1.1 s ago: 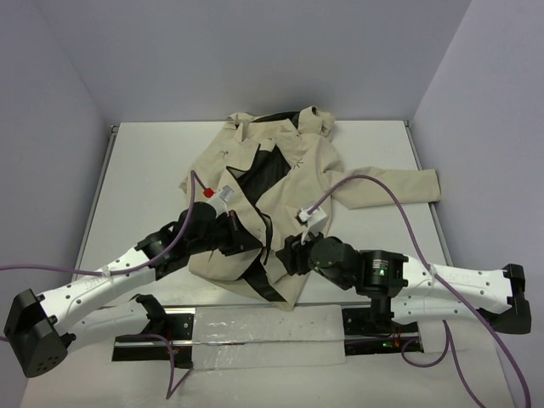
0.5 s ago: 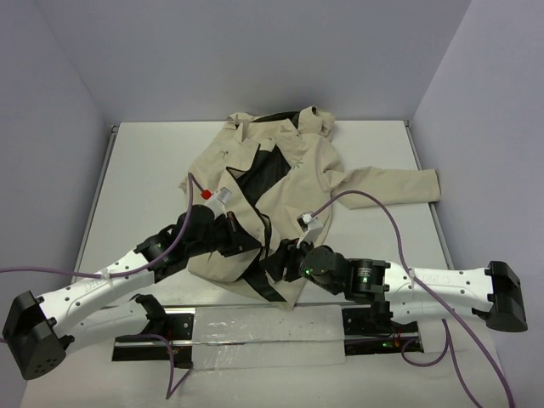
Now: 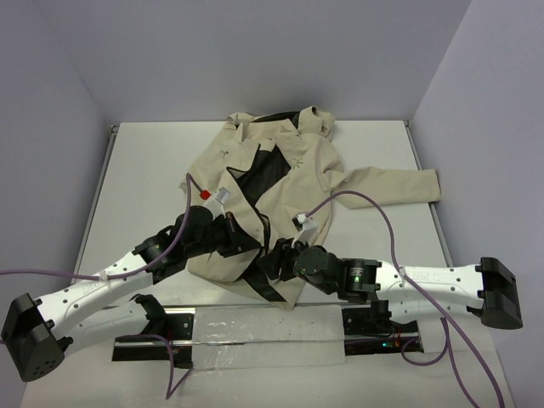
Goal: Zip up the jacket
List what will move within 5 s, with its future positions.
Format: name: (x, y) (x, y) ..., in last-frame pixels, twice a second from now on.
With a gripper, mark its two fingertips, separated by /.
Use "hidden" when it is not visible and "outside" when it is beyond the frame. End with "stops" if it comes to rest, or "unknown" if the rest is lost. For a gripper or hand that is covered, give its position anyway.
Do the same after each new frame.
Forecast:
beige jacket with black zipper: (275, 197) (275, 197) (275, 197) (275, 197) (275, 197) (275, 197) (275, 198) (276, 199) (278, 198) (284, 197) (293, 190)
robot's left gripper: (260, 244)/(260, 244) (258, 244)/(258, 244) (256, 247)/(256, 247) (252, 246)/(252, 246) (252, 250)/(252, 250) (255, 251)/(255, 251) (257, 258)/(257, 258) (248, 268)/(248, 268) (238, 272)/(238, 272) (229, 260)/(229, 260) (231, 254)/(231, 254)
robot's right gripper: (257, 260)/(268, 257) (260, 258)/(260, 258) (258, 254)/(258, 254) (255, 245)/(255, 245) (253, 238)/(253, 238) (254, 233)/(254, 233) (258, 226)/(258, 226) (266, 195)/(266, 195) (282, 140)/(282, 140) (301, 123)/(301, 123) (319, 100)/(319, 100)

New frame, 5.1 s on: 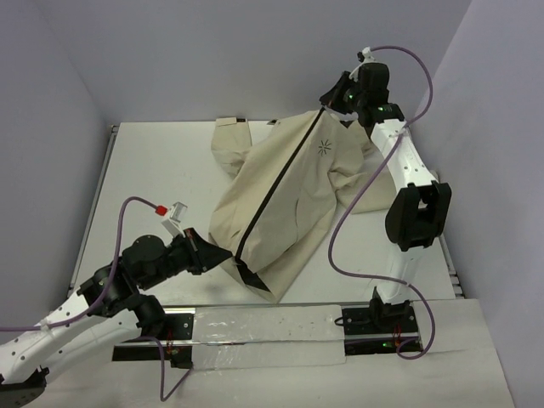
beige jacket with black zipper: (294, 190) (297, 181) (280, 176) (311, 181) (313, 182) (313, 182) (314, 183) (314, 183) (314, 183) (311, 182) (294, 183)
robot's left gripper: (231, 253)/(231, 253) (214, 192)/(214, 192) (154, 148)/(154, 148) (118, 127)/(118, 127) (199, 165)/(214, 153) (235, 145)/(245, 121) (246, 150)/(249, 121) (202, 170)/(218, 150) (224, 183)/(242, 170) (246, 179)/(246, 179) (182, 135)/(182, 135)
robot's right gripper: (323, 99)/(323, 99) (347, 90)/(347, 90) (350, 106)/(350, 106) (372, 107)/(372, 107) (371, 111)/(371, 111) (372, 113)/(372, 113) (372, 116)/(372, 116) (373, 117)/(373, 117) (373, 118)/(373, 118) (372, 118)/(372, 118) (363, 120)/(363, 120)

